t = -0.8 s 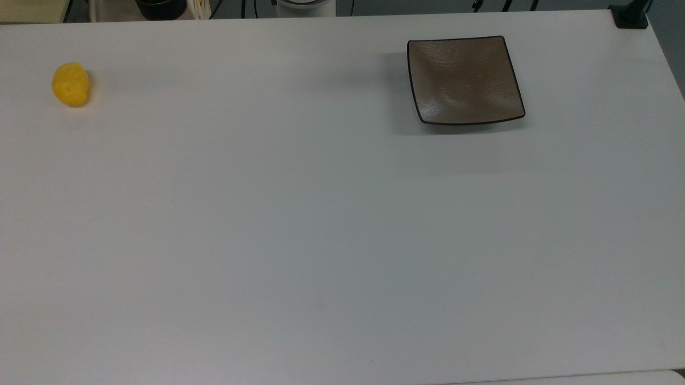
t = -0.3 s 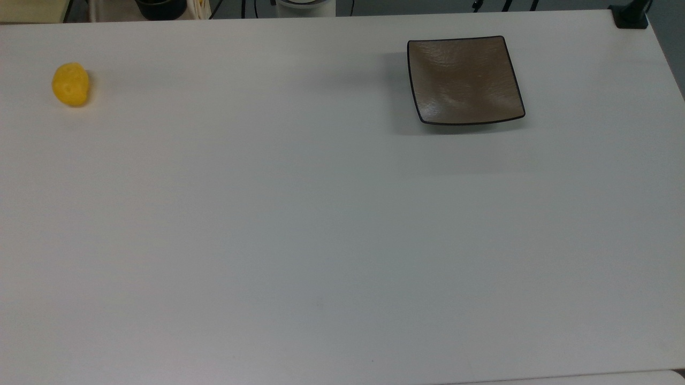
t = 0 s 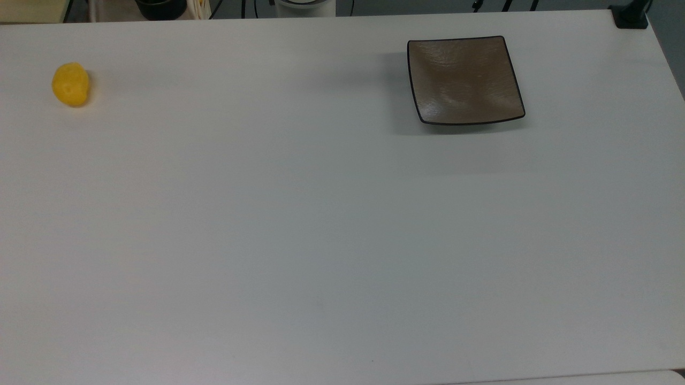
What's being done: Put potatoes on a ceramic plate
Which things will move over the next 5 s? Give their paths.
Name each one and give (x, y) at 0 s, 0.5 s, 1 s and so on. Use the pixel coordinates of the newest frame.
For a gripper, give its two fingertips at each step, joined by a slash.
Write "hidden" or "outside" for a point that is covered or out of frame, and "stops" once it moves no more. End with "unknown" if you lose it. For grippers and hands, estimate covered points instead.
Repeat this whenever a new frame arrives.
gripper: (279, 9)/(339, 5) (254, 14)/outside (226, 9)/outside outside (49, 0)/(111, 4) (30, 33)/(87, 35) (40, 64)/(92, 66) (45, 70)/(94, 69) (45, 84)/(93, 83) (48, 92)/(95, 91) (60, 95)/(92, 94)

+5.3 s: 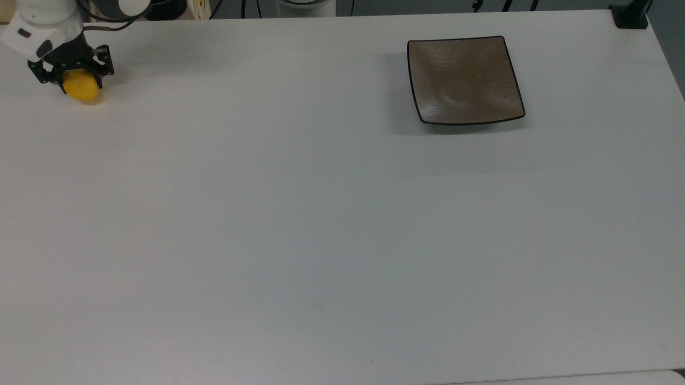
yellow potato: (80, 82) (84, 44) (118, 15) (219, 11) (331, 12) (418, 18) (461, 47) (470, 74) (469, 78) stops
gripper: (64, 94)/(97, 91) (70, 58)/(105, 52) (110, 29)/(147, 22) (201, 27)/(240, 20) (314, 33)/(352, 28) (400, 34)/(434, 31) (447, 72)/(478, 71) (450, 96)/(479, 95) (448, 107)/(479, 106) (448, 98)/(491, 97) (424, 44)/(475, 48)

